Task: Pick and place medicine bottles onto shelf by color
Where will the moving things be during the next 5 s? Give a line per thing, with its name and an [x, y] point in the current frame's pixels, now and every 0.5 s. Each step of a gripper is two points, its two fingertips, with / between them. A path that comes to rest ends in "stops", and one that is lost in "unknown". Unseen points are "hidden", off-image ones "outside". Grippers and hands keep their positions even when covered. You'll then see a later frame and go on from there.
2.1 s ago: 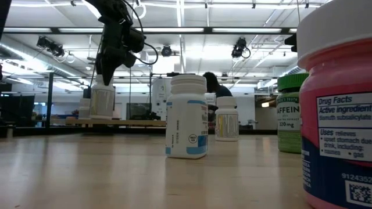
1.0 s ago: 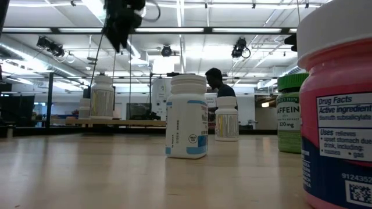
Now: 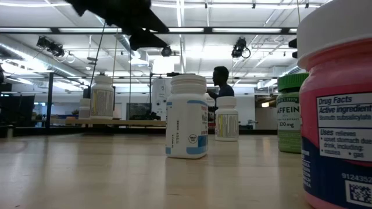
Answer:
small white bottle with yellow label: [227, 119] [227, 119] [227, 119] [227, 119] [227, 119] [227, 119] [227, 119] [228, 119] [228, 117] [202, 98] [177, 79]
robot's left gripper: [167, 46]/[169, 32] [165, 35]/[167, 20] [155, 46]/[155, 34] [153, 43]/[151, 30] [151, 45]/[149, 34] [150, 50]/[148, 40] [150, 51]/[148, 41] [149, 53]/[147, 44] [146, 57]/[144, 50] [125, 49]/[124, 45] [122, 43]/[120, 39]
robot's right gripper: [292, 39]/[297, 51] [255, 40]/[263, 48] [225, 48]/[233, 56] [218, 71]/[226, 76] [224, 96]/[235, 99] [222, 99]/[235, 101] [220, 98]/[235, 103] [223, 100]/[238, 104] [223, 101]/[232, 104] [196, 78]/[205, 84] [168, 42]/[177, 50]

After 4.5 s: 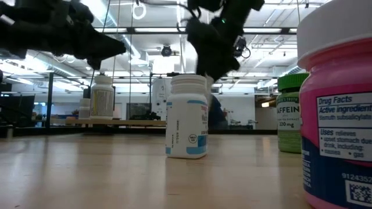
small white bottle with yellow label: [202, 98] [177, 79] [158, 70] [165, 92] [168, 94] [171, 99] [170, 103] stops
robot's left gripper: [125, 49]/[124, 45] [122, 43]/[120, 39] stops
robot's right gripper: [196, 78]/[205, 84] [168, 42]/[177, 50] [157, 56]/[165, 61] [162, 78]/[170, 81] [167, 81]/[175, 84] [169, 84]/[177, 87] [168, 90]/[176, 92] [167, 90]/[176, 92] [163, 88]/[175, 92] [149, 64]/[162, 72] [174, 62]/[187, 71]

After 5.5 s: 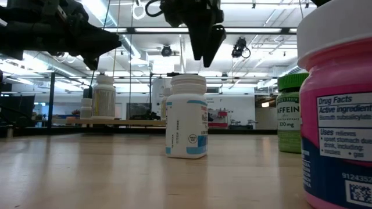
white bottle with blue label: [187, 117] [187, 117] [187, 117] [187, 117] [184, 117] [180, 117] [172, 117] [163, 117] [153, 117] stops
robot's left gripper: [122, 44]/[119, 38] [121, 35]/[118, 28] [105, 27]/[92, 11] [99, 25]/[85, 8] [99, 26]/[86, 9] [99, 27]/[86, 9] [99, 26]/[86, 9] [100, 12]/outside [99, 9]/outside [103, 12]/outside [103, 15]/outside
robot's right gripper: [197, 52]/[208, 62] [179, 23]/[193, 49] [184, 48]/[195, 72] [178, 62]/[190, 82] [187, 88]/[196, 98] [173, 84]/[180, 94] [164, 85]/[169, 94] [139, 88]/[145, 94] [144, 98]/[148, 100] stops

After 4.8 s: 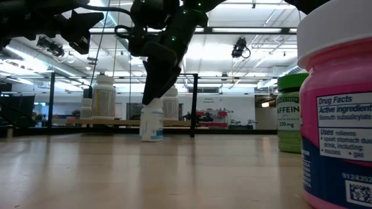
white bottle with blue label: [152, 119] [152, 120] [152, 120] [152, 120] [152, 120] [152, 120] [152, 120] [152, 120] [156, 120] [154, 111] [149, 98]
robot's left gripper: [103, 15]/outside [106, 19]/[94, 4] [115, 32]/[106, 17] [144, 56]/[144, 45] [155, 82]/[156, 74] [151, 94]/[156, 88] [153, 104]/[159, 98] [148, 115]/[154, 112] [150, 115]/[156, 113] [148, 112]/[153, 111] [142, 86]/[145, 84]
robot's right gripper: [144, 98]/[149, 102] [157, 79]/[164, 87] [189, 82]/[193, 92] [198, 55]/[209, 63] [214, 76]/[223, 82] [216, 79]/[223, 84] [218, 80]/[224, 86] [219, 81]/[225, 86] [219, 82]/[225, 87] [220, 83]/[226, 88] [228, 90]/[234, 94]

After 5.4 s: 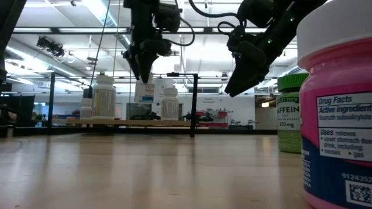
white bottle with blue label: [145, 88] [159, 98] [167, 102] [168, 104] [167, 105] [160, 106] [151, 107] [148, 107] stops
robot's left gripper: [140, 83]/[145, 83] [153, 93]/[157, 92] [164, 96]/[166, 96] [163, 103]/[165, 103] [164, 101]/[165, 100] [157, 102]/[157, 101] [146, 103]/[148, 102] [141, 102]/[146, 100] [139, 103]/[145, 101] [139, 92]/[146, 89] [154, 62]/[160, 56]
robot's right gripper: [227, 88]/[233, 93] [224, 85]/[230, 91] [222, 84]/[230, 89] [221, 83]/[229, 89] [221, 84]/[229, 89] [221, 83]/[229, 88] [221, 83]/[229, 88] [221, 83]/[229, 89] [221, 82]/[228, 89] [221, 82]/[228, 89] [225, 81]/[232, 89]

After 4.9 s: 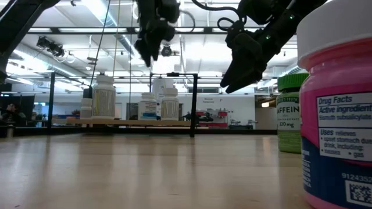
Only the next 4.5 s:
robot's left gripper: [150, 67]/[156, 61] [184, 36]/[183, 21] [196, 30]/[195, 13] [198, 55]/[193, 45] [179, 106]/[174, 103] [157, 122]/[149, 120] [125, 132]/[116, 130] [107, 116]/[101, 112] [105, 106]/[100, 101] [91, 101]/[82, 97]
robot's right gripper: [223, 82]/[230, 89] [233, 88]/[242, 93] [246, 79]/[252, 83] [293, 70]/[296, 76] [306, 66]/[310, 73] [311, 72]/[312, 78] [309, 79]/[311, 83] [272, 71]/[275, 79] [229, 72]/[233, 81] [195, 80]/[197, 85]

